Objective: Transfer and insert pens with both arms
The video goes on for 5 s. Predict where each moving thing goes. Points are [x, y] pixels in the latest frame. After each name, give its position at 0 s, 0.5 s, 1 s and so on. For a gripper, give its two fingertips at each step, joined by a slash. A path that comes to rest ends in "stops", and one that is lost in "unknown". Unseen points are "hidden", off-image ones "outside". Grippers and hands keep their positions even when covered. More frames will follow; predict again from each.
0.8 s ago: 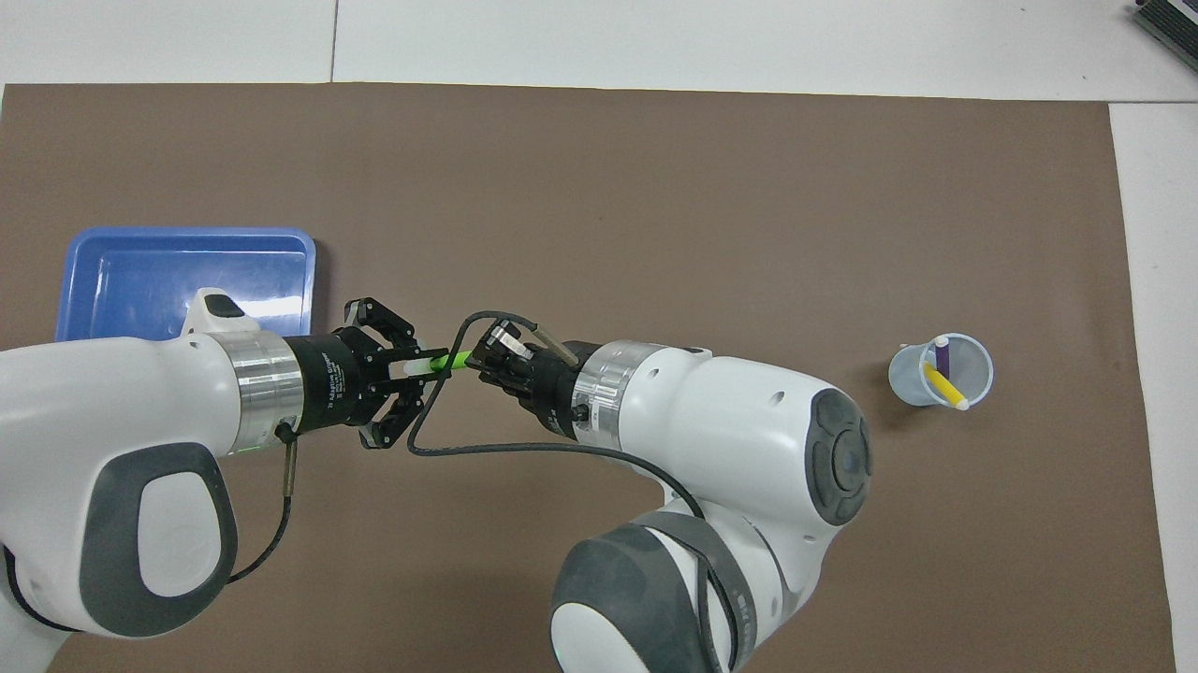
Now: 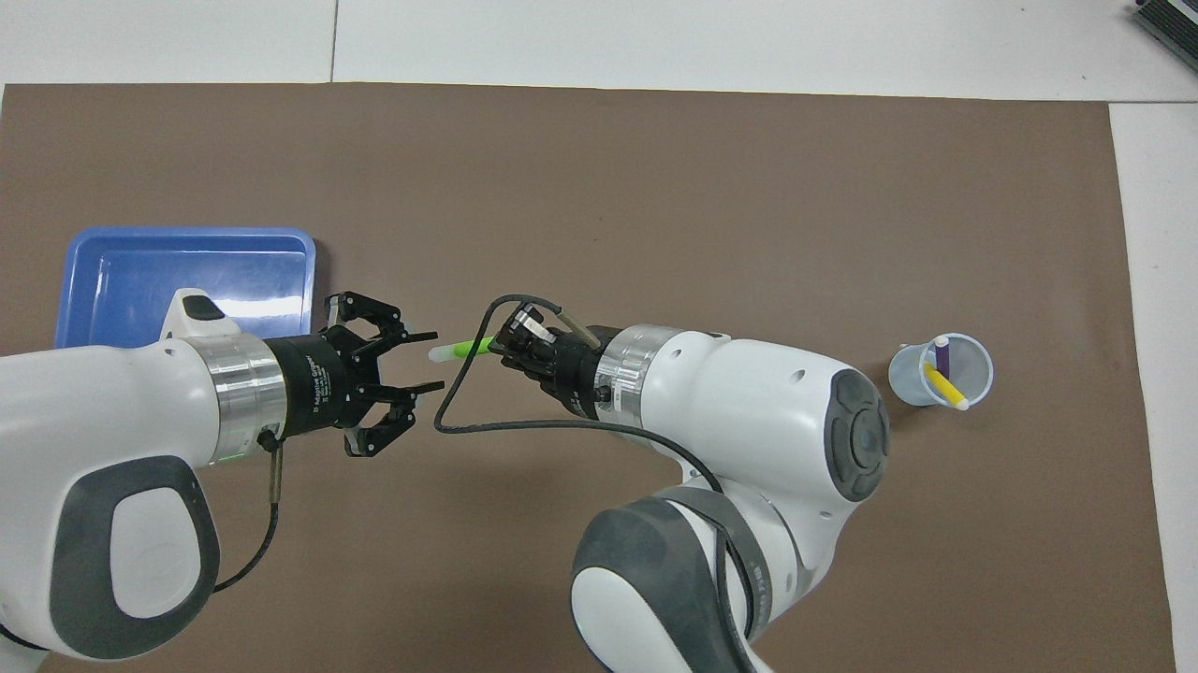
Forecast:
green pen: [481, 346] [559, 373] [640, 399] [829, 362] [925, 327] [941, 340] [936, 357] stops
robot's left gripper: [429, 336]/[434, 376] [425, 333]/[432, 380] [387, 369]/[376, 408] [275, 422]/[239, 444] [162, 430]/[83, 445] [110, 410]/[18, 420] [108, 388]/[15, 397] [110, 366]/[15, 373] [154, 325]/[59, 332] [123, 305]/[18, 309] [136, 320]/[31, 323]
robot's right gripper: [510, 355]/[500, 344] [542, 374]/[529, 368] [665, 390]/[651, 392] [858, 367]/[845, 376] [958, 305]/[948, 318] [970, 330]/[961, 341] [959, 347]/[950, 357] [980, 326]/[941, 369] [1057, 312]/[984, 372] [1087, 343]/[996, 402] [1028, 333]/[944, 384]

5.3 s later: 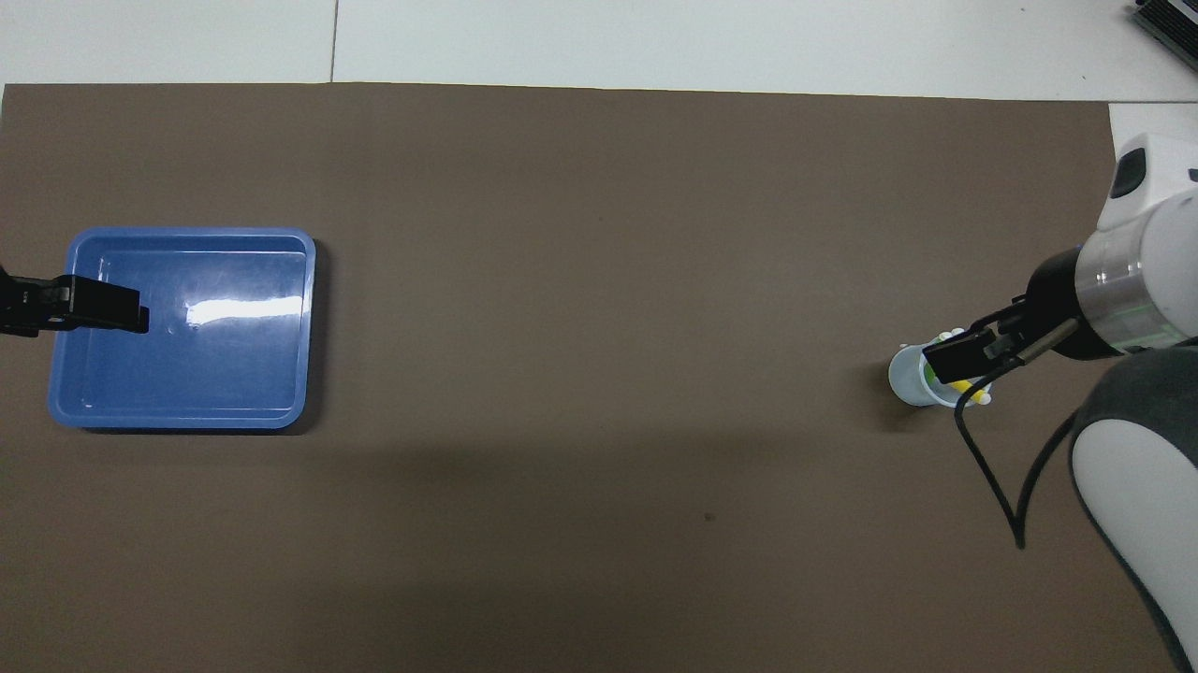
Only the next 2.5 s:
robot's right gripper: [1020, 308]/[936, 355] [996, 299]/[912, 341] [995, 298]/[911, 338] [1016, 293]/[930, 332] [1054, 292]/[965, 327] [1071, 307]/[980, 342]

